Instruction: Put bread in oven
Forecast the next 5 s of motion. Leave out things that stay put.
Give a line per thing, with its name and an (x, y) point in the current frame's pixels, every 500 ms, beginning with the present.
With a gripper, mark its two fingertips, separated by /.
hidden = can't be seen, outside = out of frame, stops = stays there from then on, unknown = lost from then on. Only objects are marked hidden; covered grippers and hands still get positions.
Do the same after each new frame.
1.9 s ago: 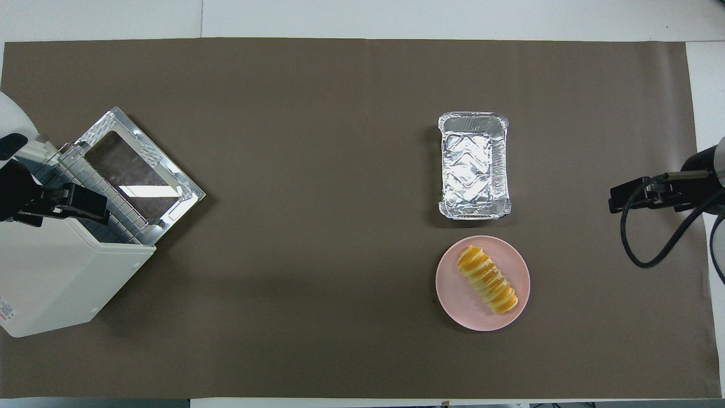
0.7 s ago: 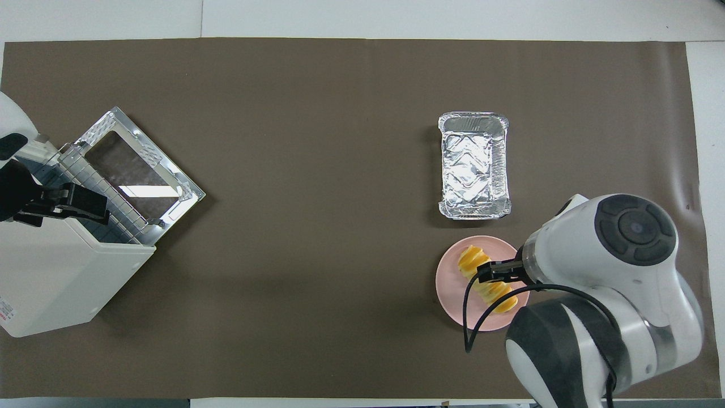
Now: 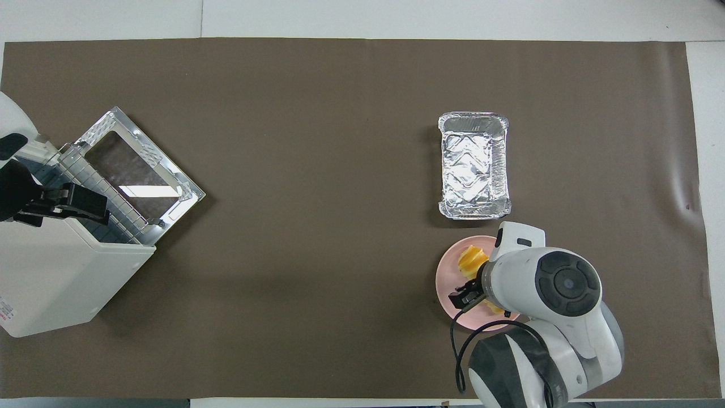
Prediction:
yellow ridged bread: (488, 279) (488, 279) (486, 281) (512, 263) (522, 212) (487, 179) (467, 170) (461, 172) stops
robot's right gripper: (495, 270)/(459, 293) (499, 271)/(469, 297) (491, 280)/(476, 294) (500, 275)/(496, 279) (543, 212)/(539, 213) (481, 176)/(477, 176) (469, 175)/(465, 175) (464, 173)/(460, 173) (477, 175)/(457, 177) (532, 158)/(490, 164) (524, 174)/(489, 179)

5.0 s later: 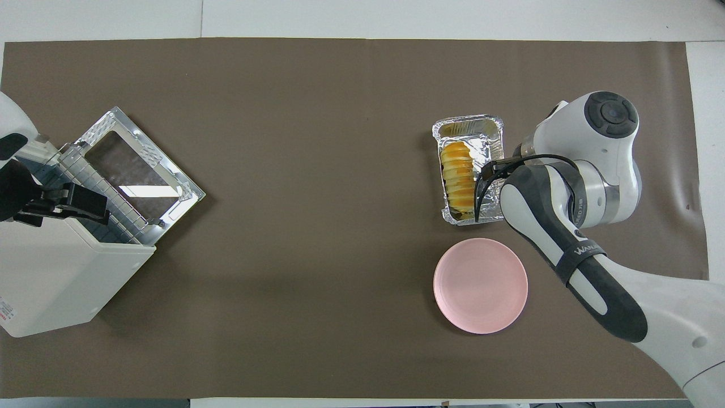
yellow ridged bread: (459, 177) (459, 178) (391, 179) (333, 181) (315, 184) stops
aluminium foil tray: (472, 169) (472, 169) (401, 172) (339, 174) (321, 177) stops
robot's left gripper: (102, 217)/(38, 219) (102, 217)/(38, 219) (102, 217)/(38, 219) (102, 217)/(38, 219) (102, 217)/(38, 219) (102, 217)/(38, 219) (108, 216)/(44, 217) (164, 192)/(101, 191) (339, 168)/(287, 167) (377, 163)/(333, 166) (369, 176)/(336, 180)
robot's right gripper: (525, 173)/(488, 179) (503, 179)/(497, 180) (452, 169)/(451, 169) (356, 186)/(355, 186) (358, 187)/(350, 187) (427, 159)/(381, 159) (586, 168)/(530, 169) (627, 186)/(571, 186) (634, 190)/(578, 192) (638, 191)/(581, 192) (641, 191)/(584, 192)

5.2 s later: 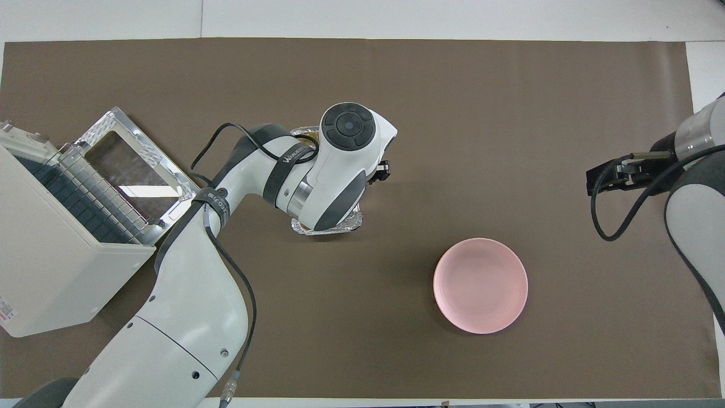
yellow ridged bread: (316, 186) (313, 189) (258, 178) (168, 161) (108, 177) (89, 197) (79, 204) (74, 208) stops
aluminium foil tray: (324, 180) (320, 183) (260, 172) (165, 154) (105, 170) (86, 188) (73, 193) stops
robot's left gripper: (368, 178)/(339, 182) (348, 181)/(348, 181) (302, 150)/(301, 151) (188, 121)/(188, 122) (128, 142)/(127, 142) (115, 165)/(114, 166) (98, 179)/(97, 179) (96, 182)/(88, 185) (111, 160)/(64, 178) (55, 145)/outside (71, 172)/(8, 173)

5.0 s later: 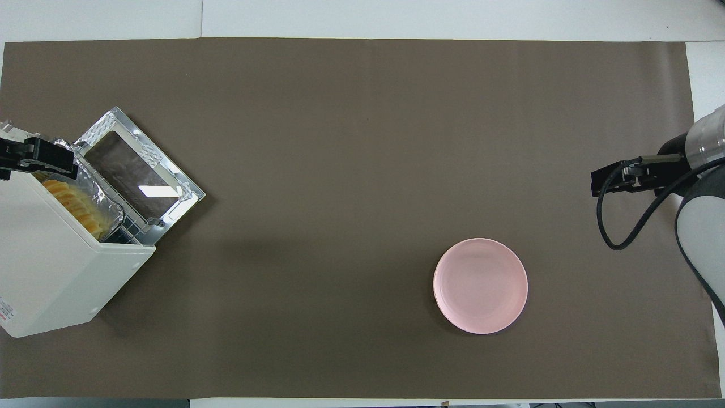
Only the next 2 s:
robot's left gripper: (69, 171)/(5, 172) (79, 189)/(18, 190) (90, 193)/(27, 191) (95, 195)/(32, 192) (103, 200)/(42, 197)

